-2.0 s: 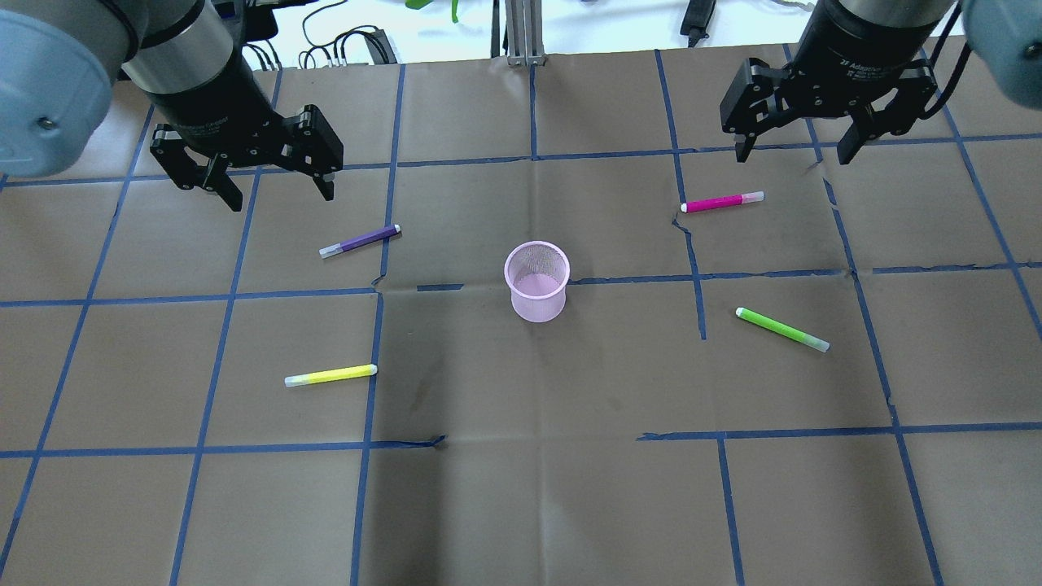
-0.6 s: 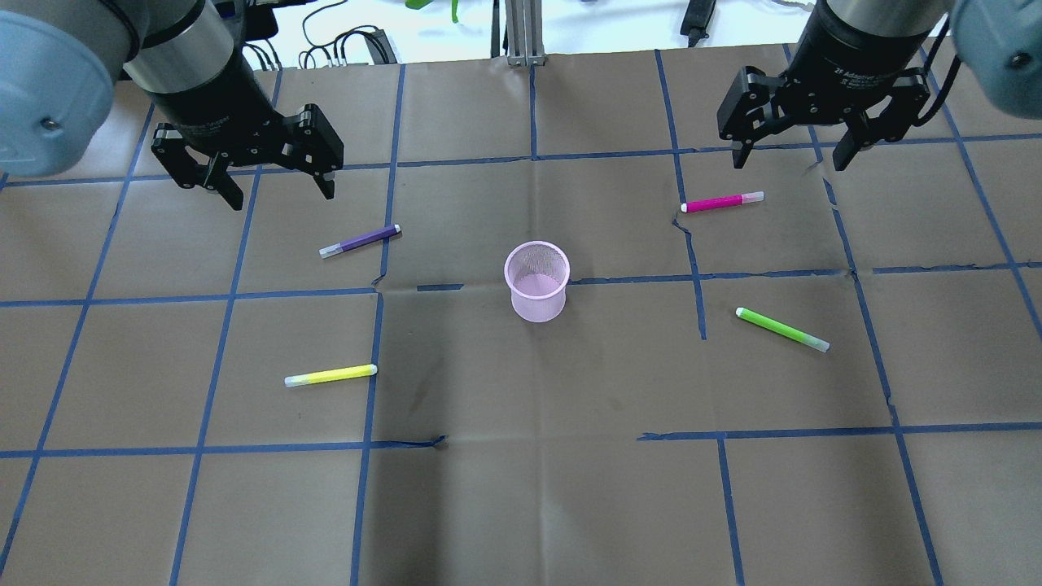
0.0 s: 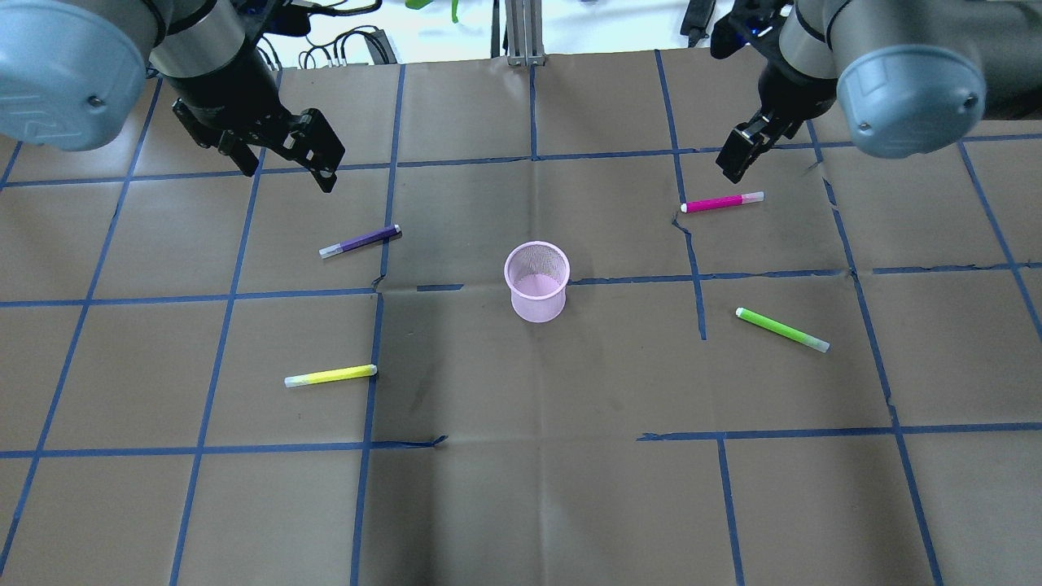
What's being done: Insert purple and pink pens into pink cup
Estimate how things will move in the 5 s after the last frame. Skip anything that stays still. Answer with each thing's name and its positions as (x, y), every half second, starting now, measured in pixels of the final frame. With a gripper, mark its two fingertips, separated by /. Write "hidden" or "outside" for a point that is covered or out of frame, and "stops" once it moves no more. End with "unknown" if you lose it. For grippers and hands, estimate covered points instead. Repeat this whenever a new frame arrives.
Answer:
pink pen: (721, 202) (721, 202) (721, 202) (721, 202) (721, 202) (721, 202) (721, 202) (721, 202) (721, 204) (723, 197) (691, 136)
robot's left gripper: (258, 174)/(330, 186) (283, 158)/(327, 201) (284, 176)/(309, 224) (318, 174)/(336, 221) (343, 173)/(356, 218) (359, 193)/(370, 235) (379, 206)/(388, 250) (361, 212)/(371, 255) (361, 217)/(370, 259) (360, 219)/(369, 258) (351, 225)/(355, 246)
robot's right gripper: (734, 173)/(787, 135) (724, 195)/(753, 150) (719, 212)/(722, 164) (714, 217)/(704, 170) (711, 223)/(699, 179) (704, 222)/(694, 185) (702, 224)/(692, 189) (701, 225)/(692, 192) (698, 215)/(695, 203) (701, 178)/(698, 169) (665, 131)/(665, 121)

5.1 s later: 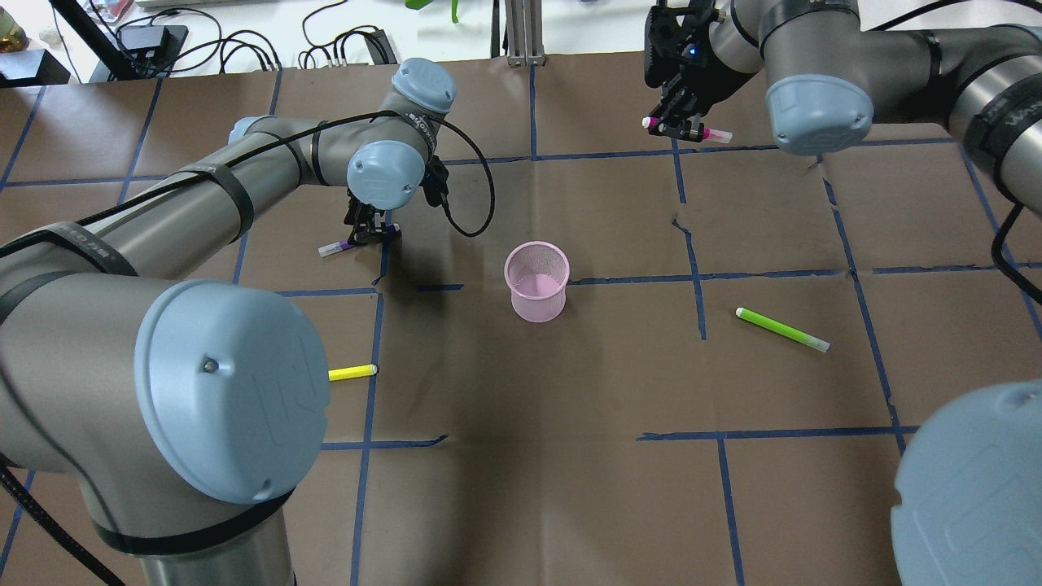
purple pen: (360, 239) (357, 236) (357, 236) (357, 234) (357, 232) (354, 230) (342, 220) (323, 186) (332, 171) (327, 210) (327, 230)
pink pen: (687, 129) (624, 142) (568, 165) (551, 188) (534, 211) (521, 230) (519, 235) (522, 257) (529, 274) stops
robot's left gripper: (350, 226)/(353, 244) (349, 231)/(350, 238) (350, 226)/(353, 241) (350, 228)/(352, 241) (352, 231)/(354, 239) (347, 226)/(349, 234) (330, 203)/(332, 212) (318, 179)/(319, 188) (330, 171)/(332, 182) (325, 210)/(327, 222) (321, 230)/(322, 242)
robot's right gripper: (656, 130)/(656, 119) (588, 136)/(590, 124) (527, 156)/(529, 143) (496, 191)/(498, 178) (498, 213)/(501, 201) (496, 222)/(499, 211) (493, 235)/(496, 224) (497, 245)/(500, 234) (500, 250)/(507, 229) (509, 253)/(528, 209) (577, 240)/(607, 190)

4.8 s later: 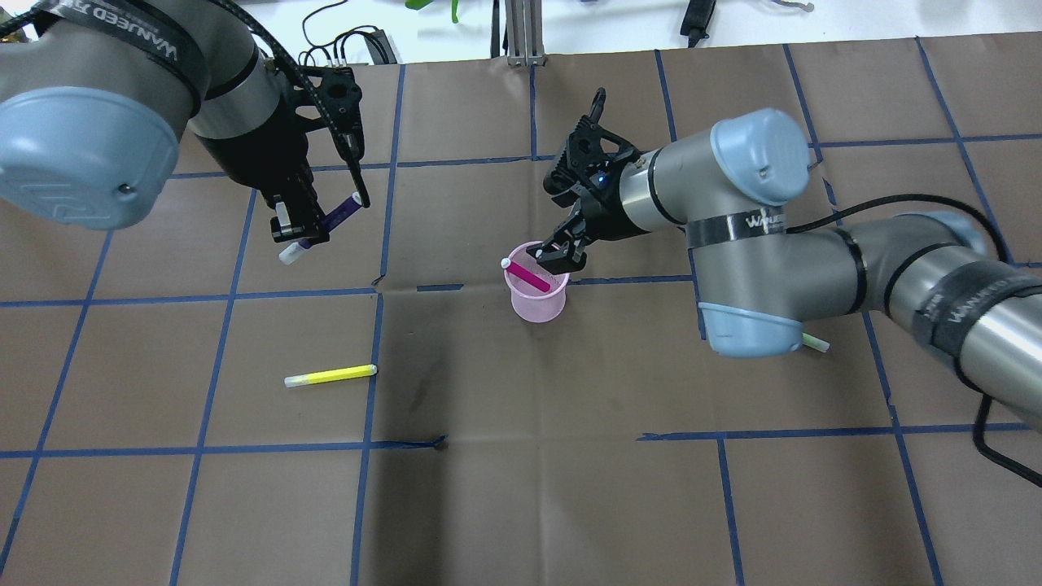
purple pen: (322, 228) (334, 234) (403, 214) (469, 188) (526, 198) (569, 215) (563, 242) (554, 259) (548, 269) stops
robot's left gripper: (321, 228)/(323, 240) (327, 233)/(329, 245) (401, 217)/(403, 228) (480, 185)/(485, 195) (538, 190)/(544, 199) (563, 220)/(570, 229) (557, 245)/(563, 254) (554, 244)/(560, 253) (539, 216)/(566, 252) (489, 197)/(529, 244) (372, 210)/(428, 236)
robot's right gripper: (537, 248)/(560, 201) (639, 215)/(678, 164) (751, 163)/(829, 141) (744, 153)/(837, 159) (730, 175)/(824, 180) (752, 169)/(847, 178) stops

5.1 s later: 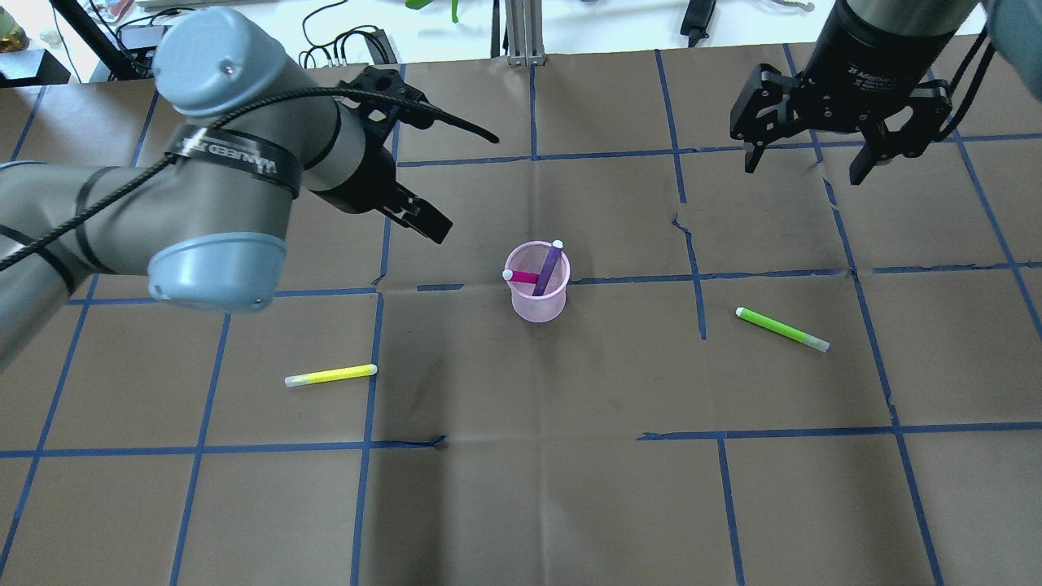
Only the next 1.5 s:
robot's left gripper: (357, 215)/(416, 237) (254, 254)/(330, 254) (223, 254)/(307, 239) (219, 249)/(303, 237)

